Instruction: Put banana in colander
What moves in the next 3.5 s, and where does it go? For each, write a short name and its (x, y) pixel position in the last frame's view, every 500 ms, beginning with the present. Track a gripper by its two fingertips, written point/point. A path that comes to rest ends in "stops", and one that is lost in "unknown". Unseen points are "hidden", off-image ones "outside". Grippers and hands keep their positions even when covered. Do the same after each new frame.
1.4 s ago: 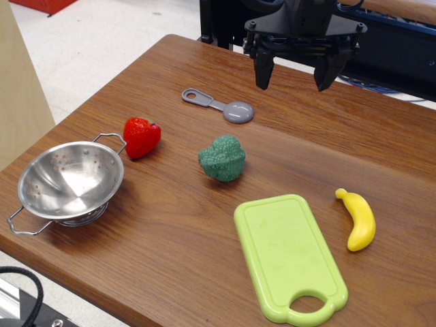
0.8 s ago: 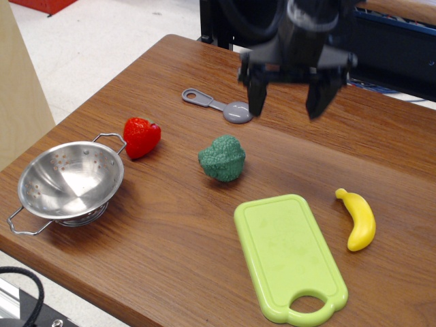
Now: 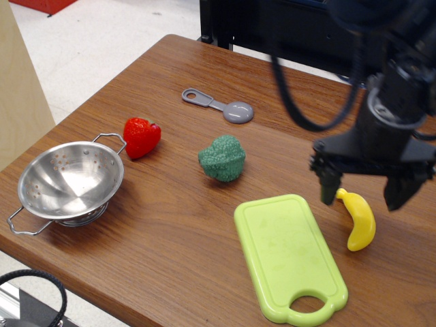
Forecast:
yellow toy banana: (360, 219) (360, 219) (365, 222) (363, 204) (277, 157) (182, 130) (93, 120) (75, 149)
black robot gripper: (327, 204)/(392, 209) (337, 220)/(399, 226) (348, 229)/(390, 233) (346, 212)/(379, 212) (260, 165)/(295, 166) (166, 138)/(200, 143) (79, 127)/(110, 135) (63, 152)/(89, 164)

